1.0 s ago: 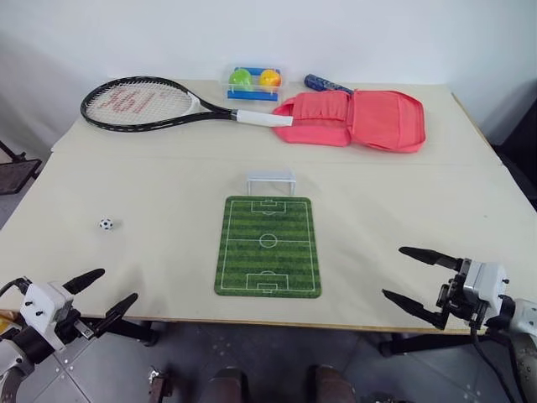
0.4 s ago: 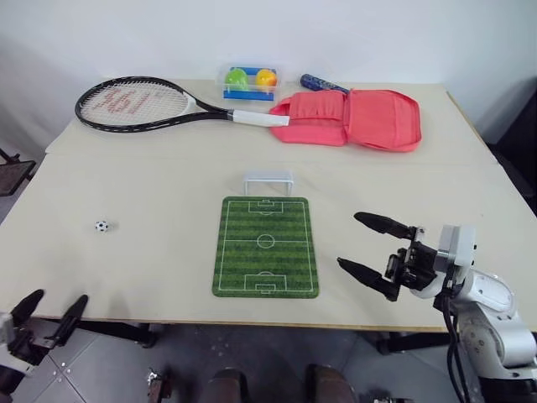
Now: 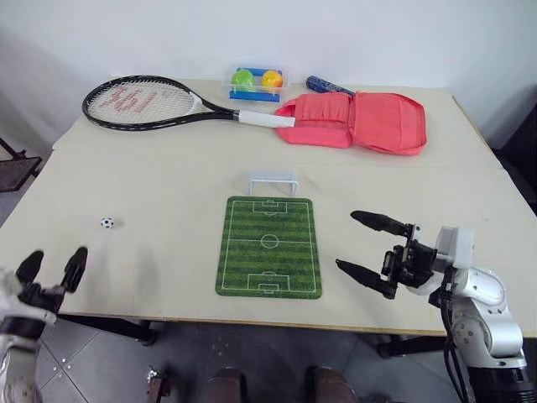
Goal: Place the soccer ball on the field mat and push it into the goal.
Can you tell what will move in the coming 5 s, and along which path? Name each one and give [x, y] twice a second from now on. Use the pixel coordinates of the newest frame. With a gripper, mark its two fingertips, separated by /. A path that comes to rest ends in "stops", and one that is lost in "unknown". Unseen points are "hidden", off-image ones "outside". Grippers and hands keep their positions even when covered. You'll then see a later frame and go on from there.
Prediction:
miniature soccer ball: [107, 222] [96, 229] [96, 228] [195, 237] [242, 269] [259, 273] [270, 276] [273, 276] [272, 276] [270, 229] [265, 183]
left gripper: [41, 250]/[85, 247] [82, 217]/[119, 215] [95, 223]/[109, 222] [199, 229]/[205, 242] [248, 258]/[250, 278] [264, 259]/[266, 286] [275, 255]/[276, 289] [222, 298]/[225, 323] [274, 300]/[275, 307] [280, 232]/[283, 237] [212, 269]/[215, 274]
right gripper: [351, 214]/[336, 260] [349, 222]/[334, 265] [352, 224]/[335, 267] [366, 253]/[360, 306] [389, 253]/[381, 304] [396, 253]/[384, 303] [399, 251]/[383, 299] [391, 246]/[379, 296] [384, 264]/[375, 311] [415, 248]/[384, 282] [411, 226]/[378, 259]

